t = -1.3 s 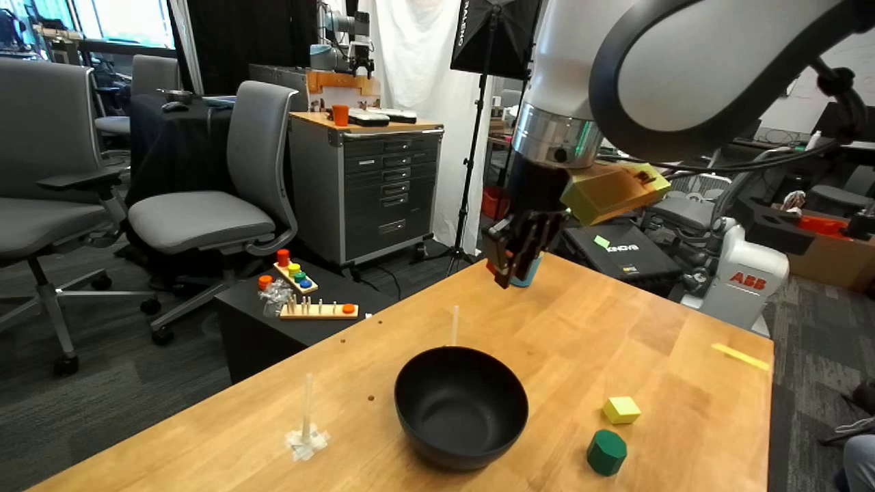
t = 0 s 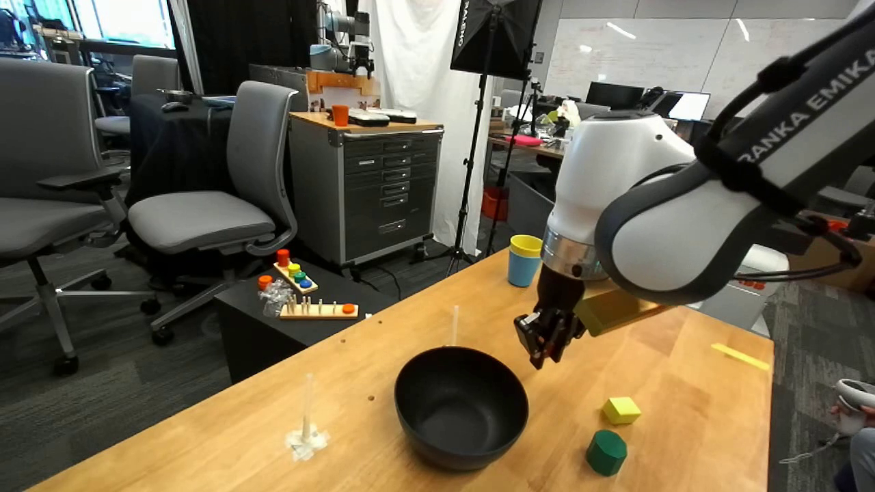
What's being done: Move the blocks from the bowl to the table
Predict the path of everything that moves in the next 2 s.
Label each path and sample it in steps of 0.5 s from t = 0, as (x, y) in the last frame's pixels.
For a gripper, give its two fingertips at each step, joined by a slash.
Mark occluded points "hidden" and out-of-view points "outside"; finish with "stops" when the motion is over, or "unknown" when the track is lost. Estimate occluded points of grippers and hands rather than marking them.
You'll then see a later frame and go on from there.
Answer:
gripper: (553, 358)/(538, 364) (553, 375)/(539, 382) (552, 373)/(529, 385) (551, 330)/(508, 348) (603, 264)/(565, 290)

